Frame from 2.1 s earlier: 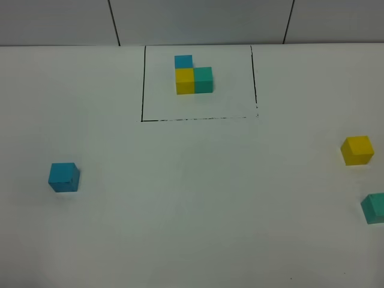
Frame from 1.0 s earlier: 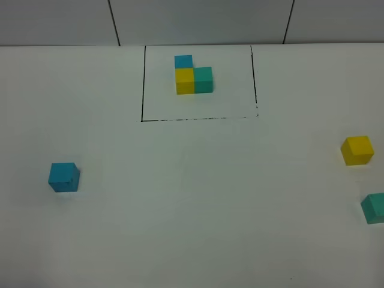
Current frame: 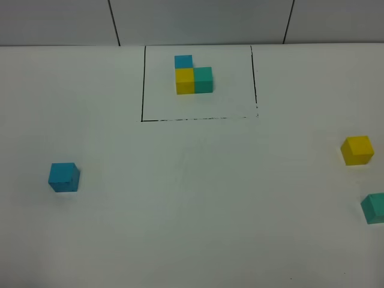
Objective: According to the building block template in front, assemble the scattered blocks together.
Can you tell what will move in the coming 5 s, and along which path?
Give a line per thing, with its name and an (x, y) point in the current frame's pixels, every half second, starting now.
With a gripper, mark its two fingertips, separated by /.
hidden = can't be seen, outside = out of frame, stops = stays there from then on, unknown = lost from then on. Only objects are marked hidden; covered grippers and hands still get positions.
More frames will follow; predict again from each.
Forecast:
left gripper: outside outside outside (26, 183)/(0, 182) (51, 174)/(2, 173) (64, 174)/(15, 173) (72, 179)/(26, 179) (76, 173)/(31, 173) (83, 175)/(38, 176) (87, 178)/(42, 179) (86, 181)/(45, 181)

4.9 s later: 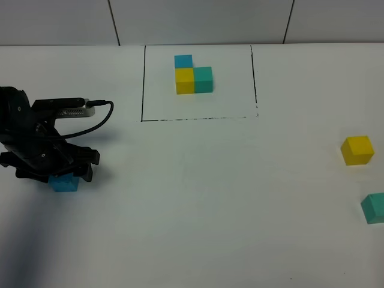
blue cube: (64, 177) (69, 176) (119, 141) (163, 123) (190, 124) (201, 128) (203, 132) stops
left gripper: (88, 181)/(43, 181) (82, 181)/(52, 178) (125, 151)/(110, 140) (167, 137)/(160, 120) (189, 141)/(190, 121) (197, 146)/(202, 125) (199, 150)/(204, 128) (199, 151)/(205, 129) (205, 141)/(203, 121) (197, 121)/(189, 105) (139, 72)/(129, 57)

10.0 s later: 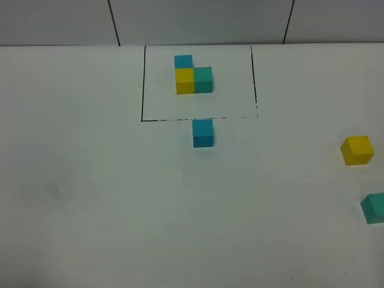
yellow cube: (357, 151) (357, 151) (357, 151) (357, 151) (357, 151) (357, 151) (358, 151) (284, 155) (236, 158) (207, 159) (205, 158)
right gripper: outside outside outside outside (340, 149)/(383, 145) (336, 157)/(383, 152) (347, 158)/(374, 155) (272, 162)/(298, 160) (223, 164)/(249, 163) (194, 166)/(220, 164) (193, 165)/(218, 163)

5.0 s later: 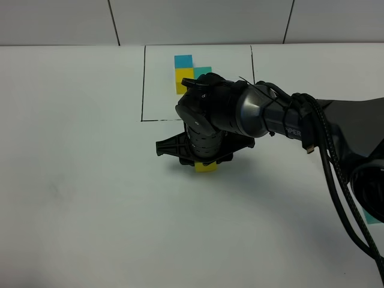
right gripper: (193, 165)/(218, 163) (193, 167)/(218, 164) (191, 164)/(216, 162) (191, 162)/(216, 160) (191, 161)/(216, 158) (192, 161)/(217, 158) (193, 160)/(217, 158) (190, 159)/(223, 157) (181, 158)/(236, 155) (215, 146)/(277, 138) (294, 165)/(355, 156)

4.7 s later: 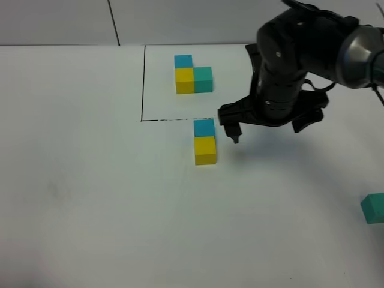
green cube: (376, 208) (376, 208) (376, 208) (376, 208) (376, 208) (374, 204) (360, 190) (294, 141) (255, 140) (244, 146) (239, 149)
right gripper: (236, 143)/(297, 132) (324, 177)/(383, 169) (344, 196)/(383, 190) (355, 208)/(383, 203) (355, 219)/(383, 211) (356, 221)/(383, 209) (353, 210)/(372, 192) (311, 168)/(304, 142) (273, 164)/(265, 139) (259, 167)/(253, 142) (252, 171)/(248, 146)

